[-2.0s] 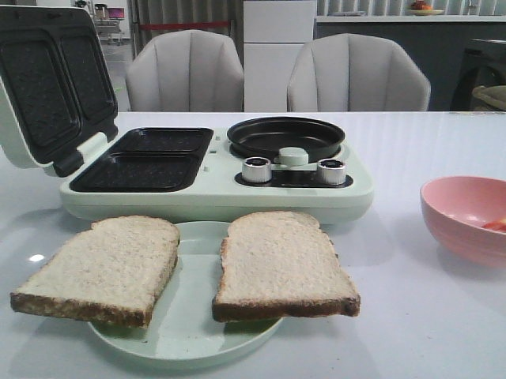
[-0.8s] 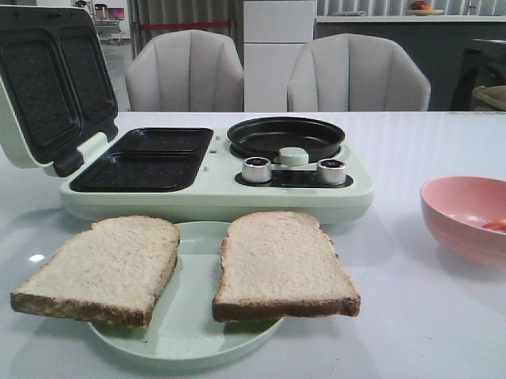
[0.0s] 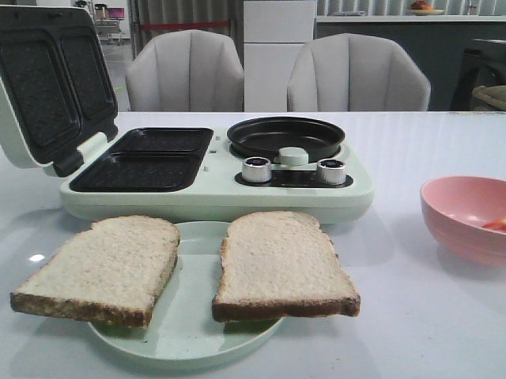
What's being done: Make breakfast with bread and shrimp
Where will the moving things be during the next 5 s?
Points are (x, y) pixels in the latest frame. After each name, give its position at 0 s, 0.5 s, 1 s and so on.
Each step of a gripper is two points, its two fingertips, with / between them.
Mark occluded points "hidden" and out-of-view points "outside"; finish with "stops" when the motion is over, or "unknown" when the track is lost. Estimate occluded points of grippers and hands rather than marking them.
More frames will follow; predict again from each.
bread slice: (101, 270) (101, 270) (101, 270) (101, 270) (101, 270) (101, 270) (101, 270) (101, 268) (106, 247) (130, 154) (163, 63)
robot's left gripper: outside outside outside outside outside outside outside (61, 243)/(52, 320) (65, 265)/(62, 289) (62, 88)/(68, 109) (92, 16)/(99, 33)

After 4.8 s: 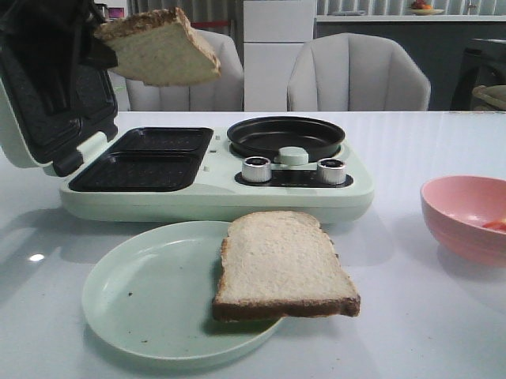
bread slice: (158, 47) (172, 89) (174, 108) (171, 121) (168, 133) stops
robot's left gripper: (77, 0)/(85, 19) (124, 52)/(130, 65) (139, 82)/(144, 93) (116, 63)/(133, 101) (101, 88)/(118, 127) (71, 88)/(112, 101) (41, 107)/(87, 110) outside outside stops
robot's right gripper: outside outside outside outside outside outside outside outside outside (504, 157)/outside (324, 268)/(396, 306)

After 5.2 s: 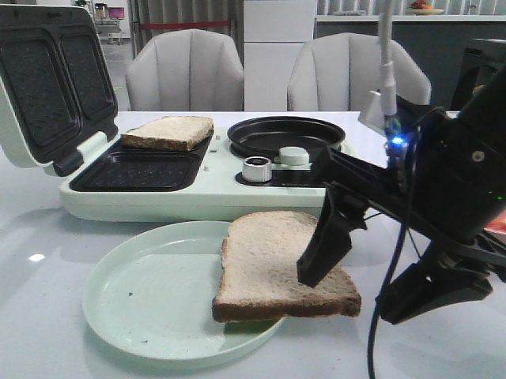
bread slice: (283, 267) (283, 267) (279, 270) (268, 184) (157, 116) (125, 150) (130, 158) stops
robot's right gripper: (306, 274)/(373, 310) (271, 272)/(331, 304) (286, 272)/(313, 287) (266, 165)/(292, 183) (156, 99)/(180, 117) (118, 118)/(157, 148) (182, 83)/(224, 99) (320, 3)/outside (493, 89)/outside outside outside

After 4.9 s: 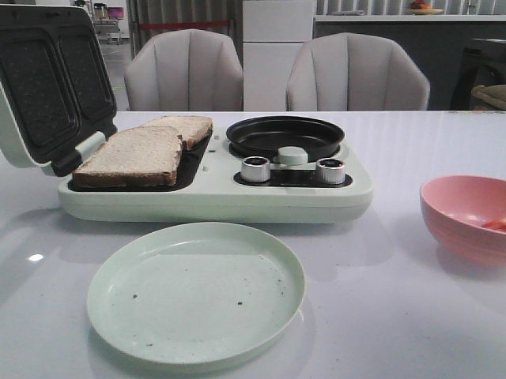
mint sandwich maker lid: (52, 87) (52, 87) (52, 87) (87, 87) (118, 114) (142, 137) stops
pink bowl: (476, 220) (476, 220) (476, 220) (476, 220) (476, 220) (476, 220) (476, 220) (476, 220) (476, 220) (466, 161) (453, 100)
shrimp: (496, 227) (496, 227) (496, 227) (496, 227) (496, 227) (496, 227) (496, 227) (496, 227) (496, 227) (474, 174) (450, 120)
robot's left gripper: outside outside outside (31, 14)/(38, 8) (98, 32)/(107, 29) outside outside stops

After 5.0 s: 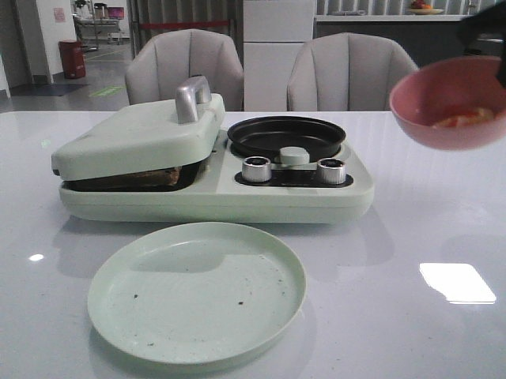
pink bowl: (456, 103) (354, 14) (316, 24) (312, 11) (352, 41) (417, 109) (464, 179) (467, 221) (470, 224) stops
shrimp: (452, 122) (362, 31) (308, 63) (282, 113) (272, 138) (267, 140) stops
shrimp: (477, 116) (375, 27) (324, 59) (315, 106) (313, 131) (307, 134) (303, 137) stops

